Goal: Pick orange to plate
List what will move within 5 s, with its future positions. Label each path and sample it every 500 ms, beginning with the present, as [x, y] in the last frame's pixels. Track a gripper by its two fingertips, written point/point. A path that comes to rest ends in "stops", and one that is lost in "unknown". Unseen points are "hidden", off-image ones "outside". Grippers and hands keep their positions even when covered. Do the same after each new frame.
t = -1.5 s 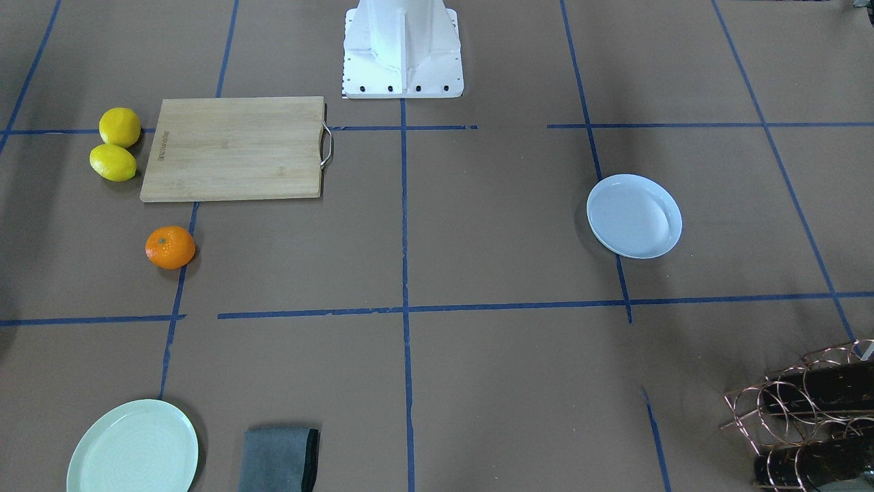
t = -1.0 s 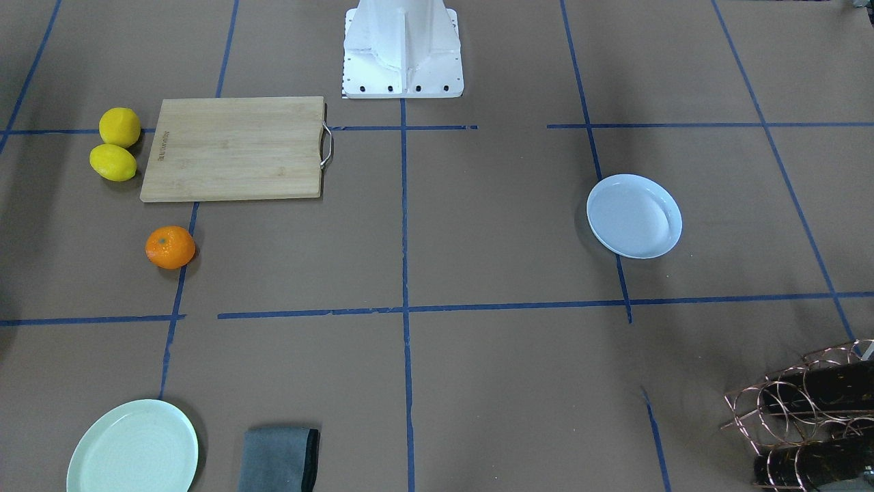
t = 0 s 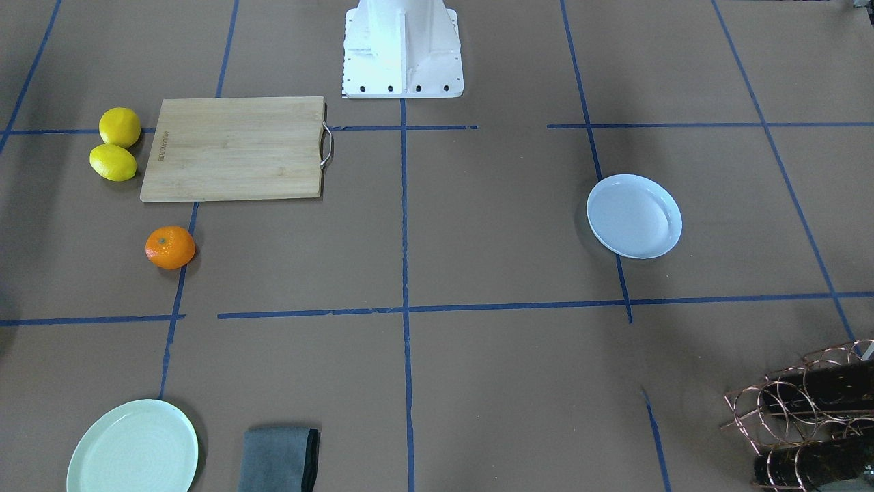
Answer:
pale blue plate: [634, 216] [634, 216] [634, 216] [634, 216] [634, 216] [633, 216] [613, 216] [589, 217] [510, 227] [432, 237] [400, 241]
robot's left gripper: outside outside/[842, 182] [794, 213]/[753, 200] [727, 217]/[700, 212] [692, 218]/[667, 215] [680, 224]/[662, 222] [667, 222]/[666, 222] [622, 230]/[621, 230] [515, 252]/[513, 252] [449, 250]/[448, 249] [446, 250]/[444, 249]

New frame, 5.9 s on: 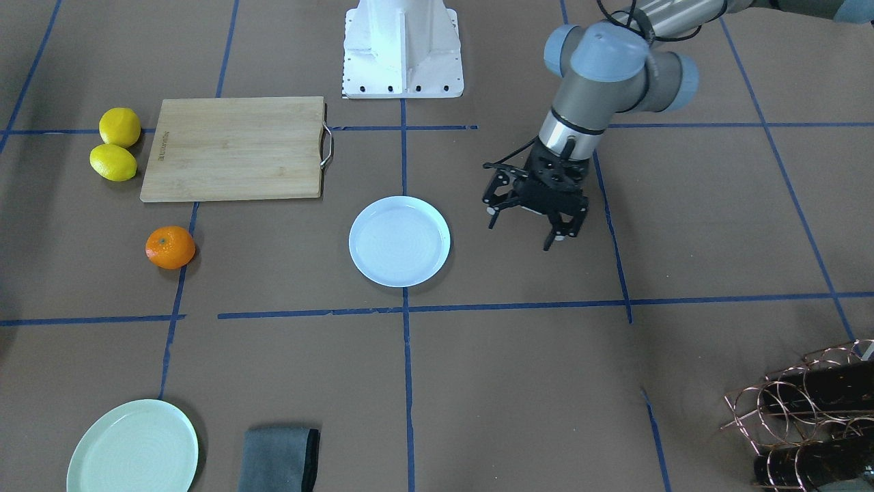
orange: [171, 247] [171, 247] [171, 247] [171, 247] [171, 247] [171, 247] [172, 247] [181, 247] [190, 247] [268, 241] [374, 232]
robot's left gripper: [585, 252]/[532, 229] [845, 256]/[779, 229] outside outside stops
robot's right gripper: outside outside outside [74, 205]/[8, 221] [152, 227]/[95, 239] [180, 234]/[125, 243] [186, 244]/[132, 252] [193, 251]/[142, 258] [207, 253]/[163, 259] [310, 242]/[267, 245] [400, 239]/[358, 235]

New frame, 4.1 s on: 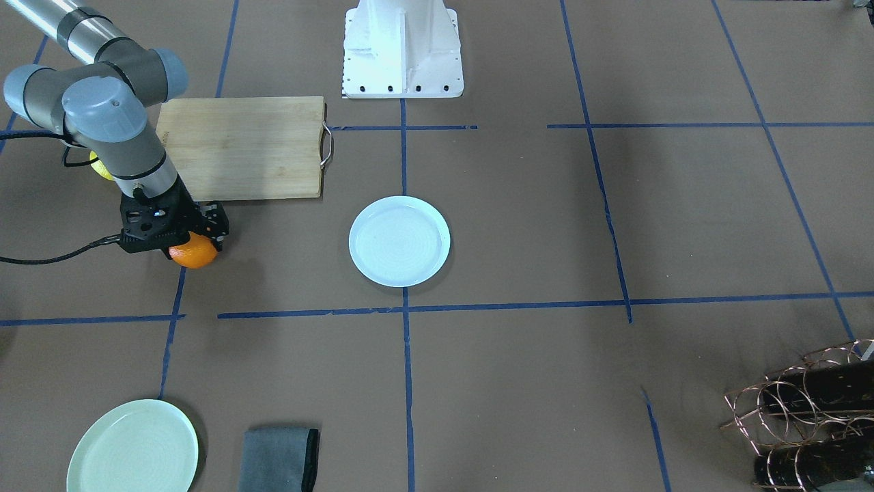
orange: [193, 247] [299, 238] [399, 230] [398, 232] [397, 234] [397, 237] stops
robot's right gripper: [227, 251]/[184, 258] [339, 236]/[295, 237] [419, 241]/[378, 237] [416, 247]/[377, 241] [413, 248]/[372, 242] [421, 245]/[373, 239] [349, 251]/[292, 254] [142, 233]/[68, 248] outside outside outside

